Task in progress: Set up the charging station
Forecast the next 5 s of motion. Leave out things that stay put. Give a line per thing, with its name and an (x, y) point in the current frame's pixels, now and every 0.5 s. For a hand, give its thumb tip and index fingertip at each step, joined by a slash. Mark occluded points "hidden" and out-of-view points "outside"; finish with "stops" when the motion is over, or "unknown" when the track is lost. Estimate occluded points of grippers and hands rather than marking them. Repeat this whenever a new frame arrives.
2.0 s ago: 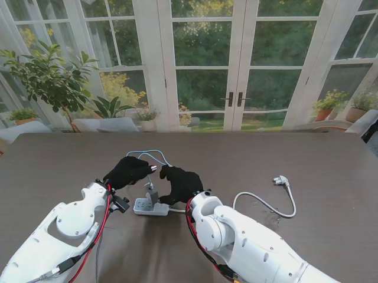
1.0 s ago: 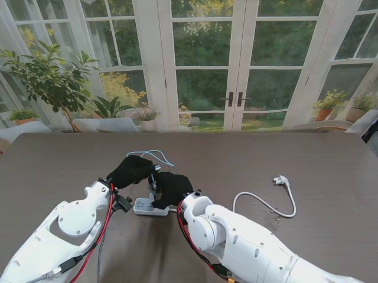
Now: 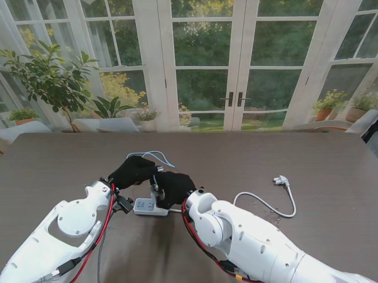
light blue USB cable: (149, 159) (149, 160) (149, 160) (147, 163) (146, 164) (144, 163) (145, 170) (145, 171) (146, 171) (148, 172) (147, 175)
left: (162, 169)/(157, 169) (162, 170)/(157, 171) (162, 171)/(157, 172) (155, 170)/(151, 171) (148, 167)/(144, 169) (143, 163)/(140, 166) (142, 162)/(139, 164) (135, 166)/(137, 160) (133, 178)/(139, 168) (132, 199)/(142, 189) (132, 207)/(143, 194)
right: (157, 204)/(152, 183) (156, 202)/(152, 183) (155, 200)/(153, 182) (153, 202)/(152, 183) (152, 202)/(151, 184) (152, 203)/(151, 185) stops

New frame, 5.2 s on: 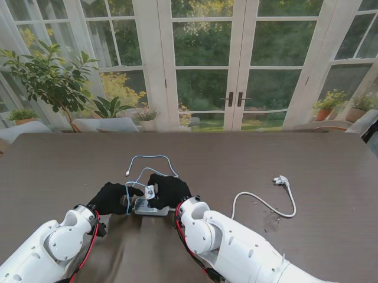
white USB charger: (151, 195) (151, 195) (150, 196) (149, 196) (149, 198) (150, 200) (150, 201) stops
left: (132, 209)/(143, 195) (133, 210)/(144, 197) (135, 212)/(144, 198) (136, 215)/(144, 198) (136, 215)/(144, 199) (137, 216)/(145, 200) stops

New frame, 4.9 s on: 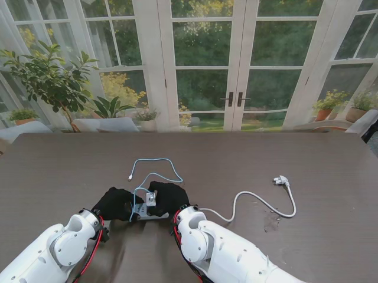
right: (148, 210)/(149, 192) (147, 210)/(148, 192) (146, 211)/(147, 192) (145, 212)/(145, 193) (146, 211)/(146, 193) (147, 212)/(148, 192) (146, 212)/(147, 193) (146, 213)/(145, 194) (147, 214)/(146, 194) (152, 219)/(151, 196) (153, 217)/(154, 192)

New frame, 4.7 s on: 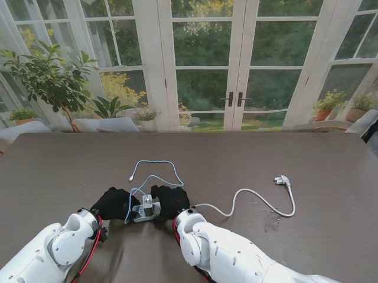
right: (154, 221)/(154, 197) (152, 214)/(154, 188) (160, 207)/(161, 189) (172, 216)/(163, 201) (175, 224)/(161, 206) (173, 227)/(158, 208) (171, 228)/(156, 210) (170, 228)/(156, 209) (171, 228)/(156, 209) (171, 228)/(156, 209) (164, 226)/(160, 206)

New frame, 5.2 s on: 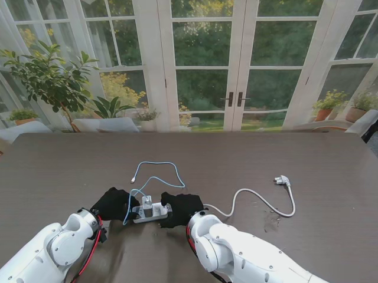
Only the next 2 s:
left: (138, 216)/(140, 205) (133, 203)/(135, 190) (128, 189)/(126, 172) (128, 182)/(125, 163) (129, 183)/(125, 164)
right: (159, 224)/(164, 205) (166, 206)/(172, 194) (177, 192)/(181, 184) (199, 182)/(201, 170) (213, 185)/(216, 173)

